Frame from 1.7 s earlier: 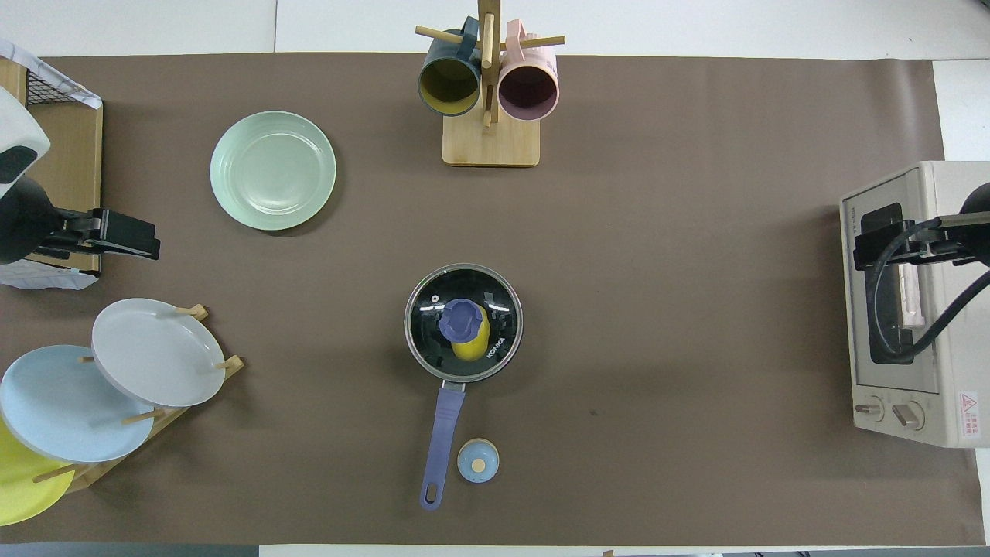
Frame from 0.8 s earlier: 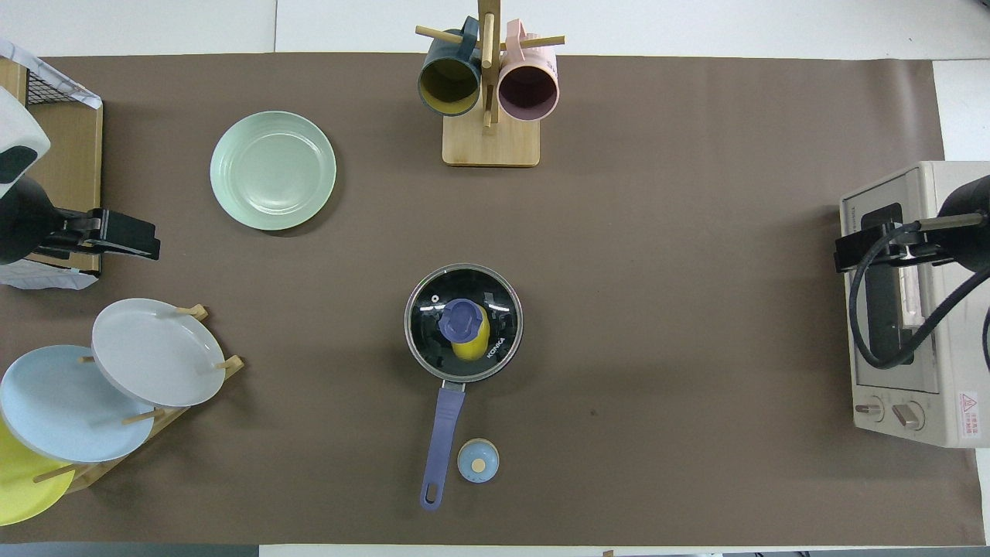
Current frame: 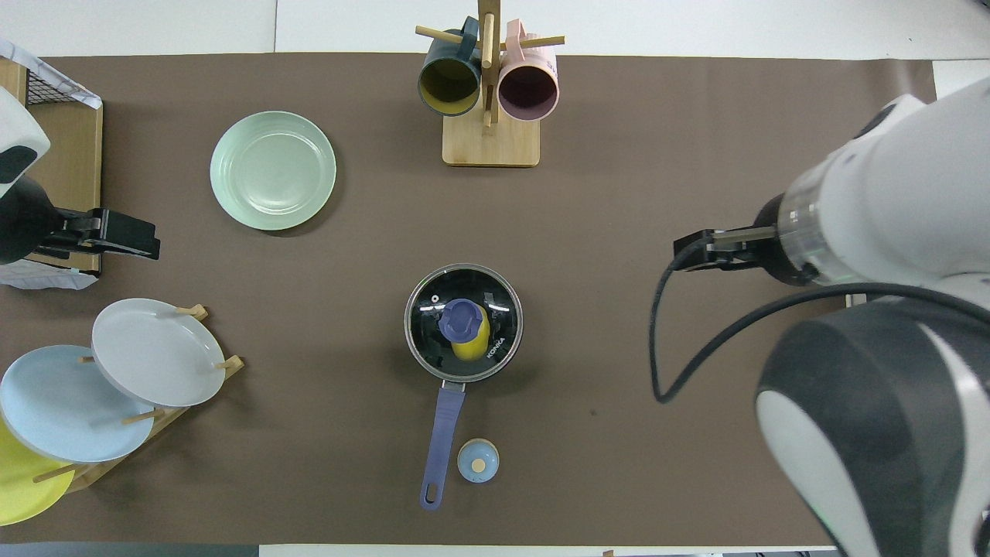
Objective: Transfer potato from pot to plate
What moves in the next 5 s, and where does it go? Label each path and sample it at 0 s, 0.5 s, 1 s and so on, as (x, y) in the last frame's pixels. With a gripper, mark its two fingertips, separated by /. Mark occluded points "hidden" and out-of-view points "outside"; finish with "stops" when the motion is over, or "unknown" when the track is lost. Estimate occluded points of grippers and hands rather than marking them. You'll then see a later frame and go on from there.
glass lid with blue knob: (463, 322) (463, 322) (463, 322) hidden (463, 322) (463, 322) (463, 322) (463, 322) (463, 322) (463, 318) (491, 292)
robot's left gripper: (151, 247)/(66, 247) (151, 246)/(66, 246) (151, 244)/(65, 244) (154, 244)/(69, 243) (156, 244)/(71, 243) (160, 245)/(75, 243) (161, 245)/(76, 243) (161, 245)/(76, 243) (161, 245)/(76, 243) (162, 245)/(77, 243) (190, 248)/(106, 247)
robot's right gripper: (724, 262)/(638, 266) (554, 271)/(480, 271) (514, 293)/(441, 297) (492, 302)/(423, 309) (490, 300)/(424, 308) (498, 309)/(436, 321) (498, 313)/(437, 325) (494, 314)/(441, 325) (489, 313)/(442, 323) (483, 310)/(440, 319) (500, 289)/(455, 299)

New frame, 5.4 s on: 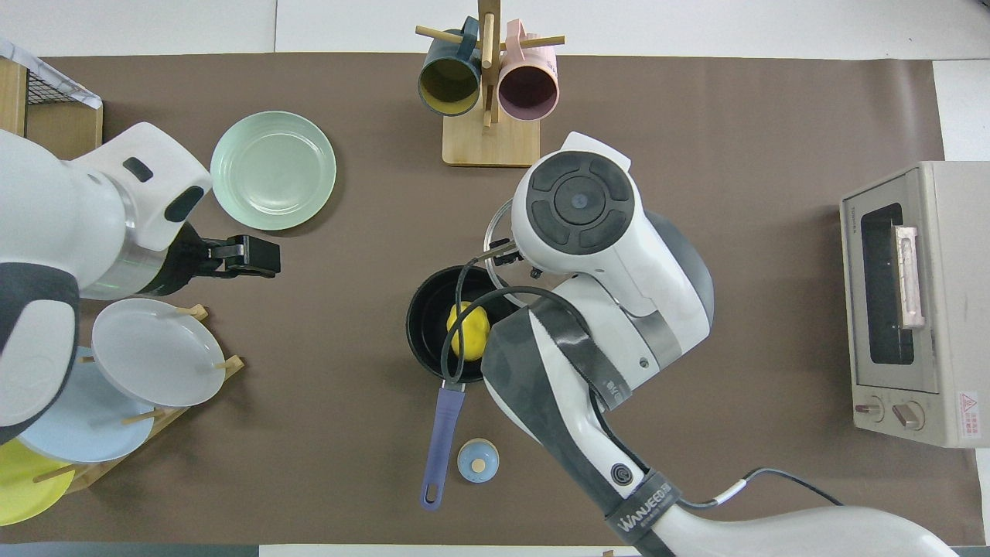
glass lid with blue knob: (544, 251) (581, 231) (621, 211) (695, 191) (705, 201) stops
yellow potato: (467, 331) (467, 331) (467, 331) (467, 331) (467, 331) hidden hidden hidden hidden (398, 260) (263, 185)
robot's left gripper: (264, 266)/(183, 272) (409, 296)/(339, 307) (479, 316)/(419, 322) (493, 326)/(435, 333) (492, 327)/(435, 335) (497, 328)/(441, 335) (493, 329)/(447, 335) (488, 329)/(453, 334) (483, 318)/(446, 324) (418, 254)/(376, 264) (261, 173)/(219, 179)
robot's right gripper: (568, 237)/(524, 251) (618, 208)/(575, 225) (686, 186)/(643, 204) (728, 172)/(688, 188) (733, 183)/(696, 195) (744, 186)/(693, 202) (810, 189)/(745, 206) (871, 212)/(792, 222) (938, 244)/(849, 250) (956, 258)/(864, 265) (975, 265)/(881, 270)

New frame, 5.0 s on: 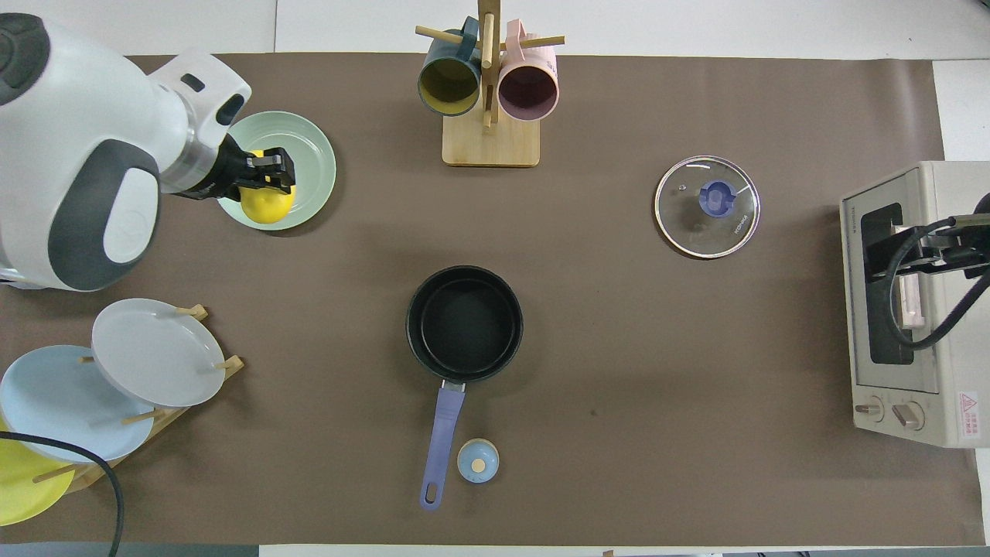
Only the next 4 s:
yellow potato: (266, 187) (227, 153) (260, 155) (268, 162) (278, 155) stops
robot's left gripper: (269, 177)/(227, 183) (260, 155)/(225, 158) (276, 157)/(242, 159) (282, 162)/(242, 164) (286, 163)/(232, 164) (269, 160)/(212, 162) (184, 179)/(109, 184) (106, 245)/(15, 252) (126, 273)/(39, 280)
robot's right gripper: (974, 265)/(880, 270) (988, 263)/(893, 266) stops

